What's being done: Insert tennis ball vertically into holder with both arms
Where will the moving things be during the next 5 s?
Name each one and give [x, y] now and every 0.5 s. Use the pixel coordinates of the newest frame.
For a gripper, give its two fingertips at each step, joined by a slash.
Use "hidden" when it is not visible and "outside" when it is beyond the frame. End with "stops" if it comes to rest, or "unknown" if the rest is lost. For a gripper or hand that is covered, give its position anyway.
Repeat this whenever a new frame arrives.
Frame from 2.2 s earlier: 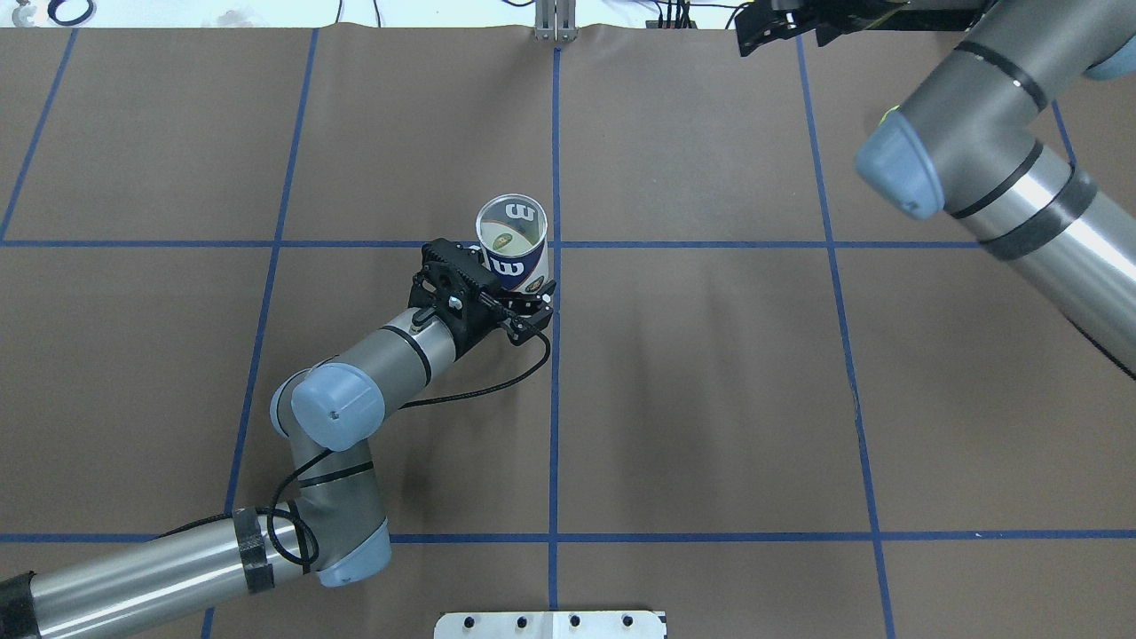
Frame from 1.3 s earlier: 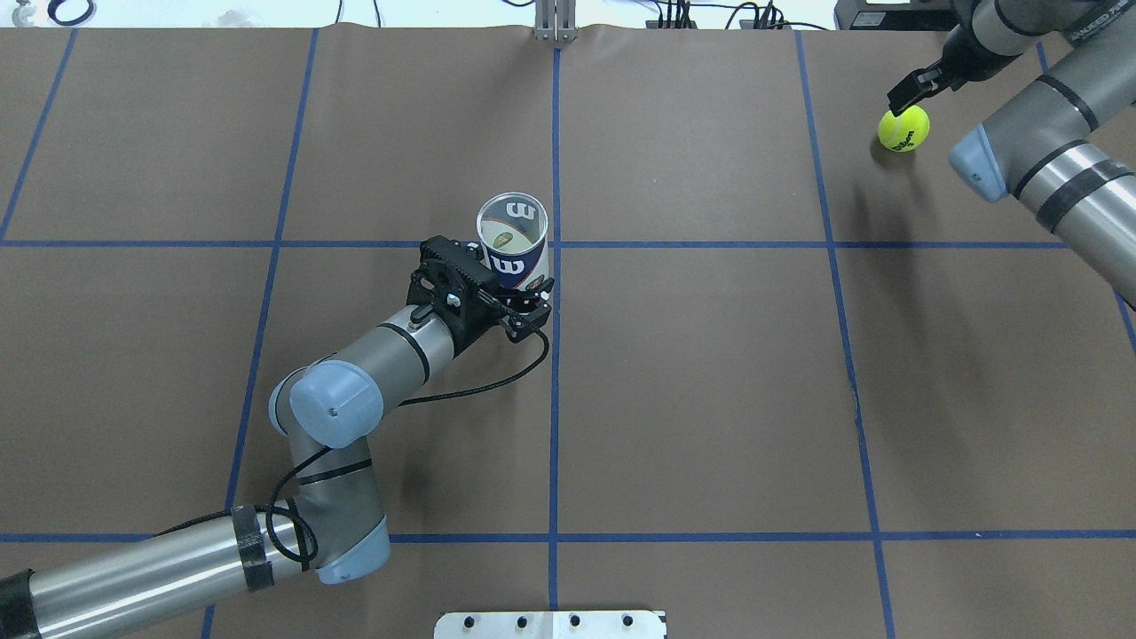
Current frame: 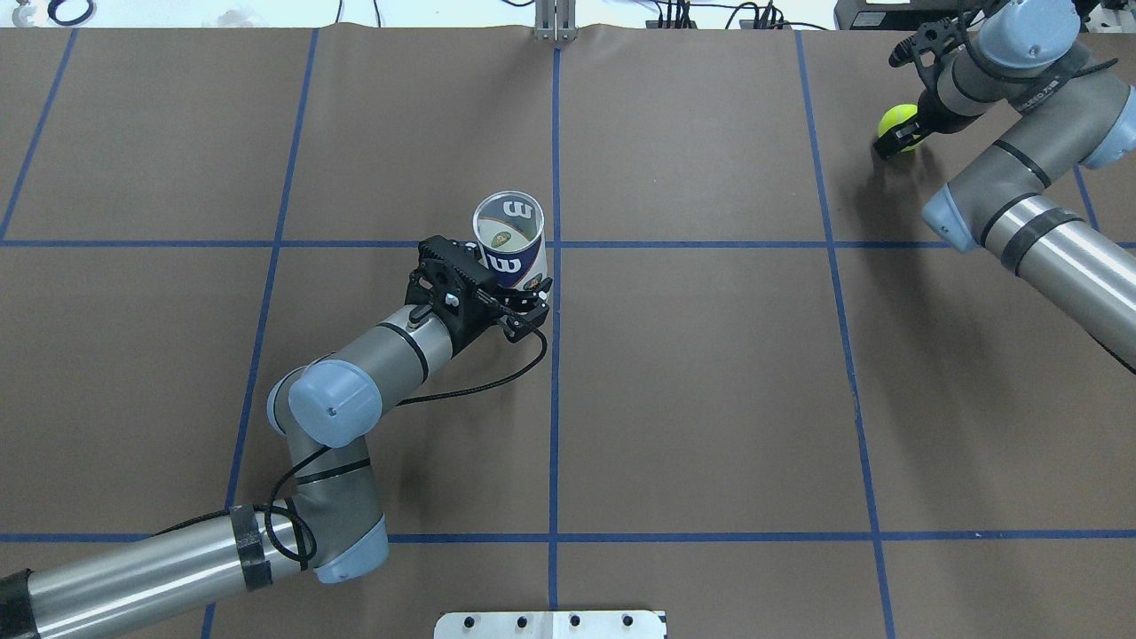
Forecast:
yellow tennis ball: [902, 128] [894, 104] [877, 49] [781, 21] [691, 43] [588, 86] [543, 133] [524, 185] [512, 223] [515, 240] [518, 254]
robot's right gripper: [883, 154]/[933, 128] [879, 139]/[915, 120] [848, 69]/[888, 54] [749, 25]/[796, 23] [624, 54]/[677, 59] [540, 96]/[596, 101] [503, 138]/[560, 140] [484, 202]/[541, 201] [477, 231]/[533, 228] [467, 229]/[544, 228] [466, 221]/[548, 222]

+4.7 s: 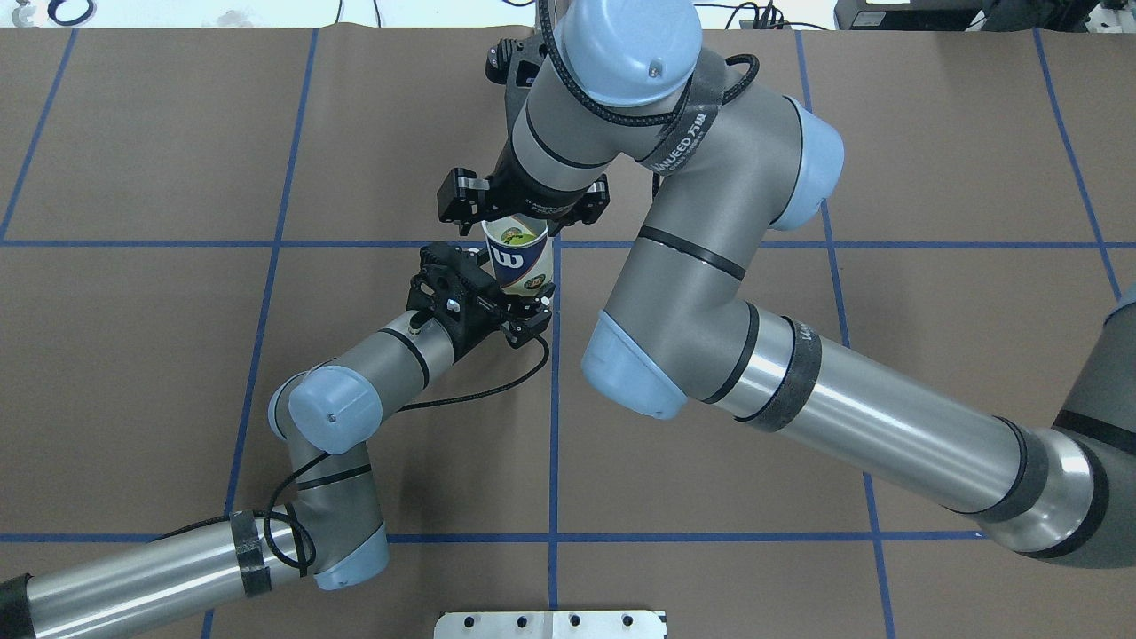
robot's left gripper: [497, 250]/[549, 287] [501, 246]/[554, 284] [490, 250]/[543, 288] [452, 266]/[505, 306] [413, 318]/[463, 362] [308, 323]/[362, 371] [146, 245]/[212, 275] [6, 150]/[77, 174] outside outside outside
robot's right gripper: [465, 227]/[546, 228] [477, 204]/[559, 207] [511, 155]/[594, 164] [570, 108]/[651, 124] [635, 90]/[714, 105] [809, 89]/[879, 90] [990, 113]/[1051, 99] outside outside outside outside

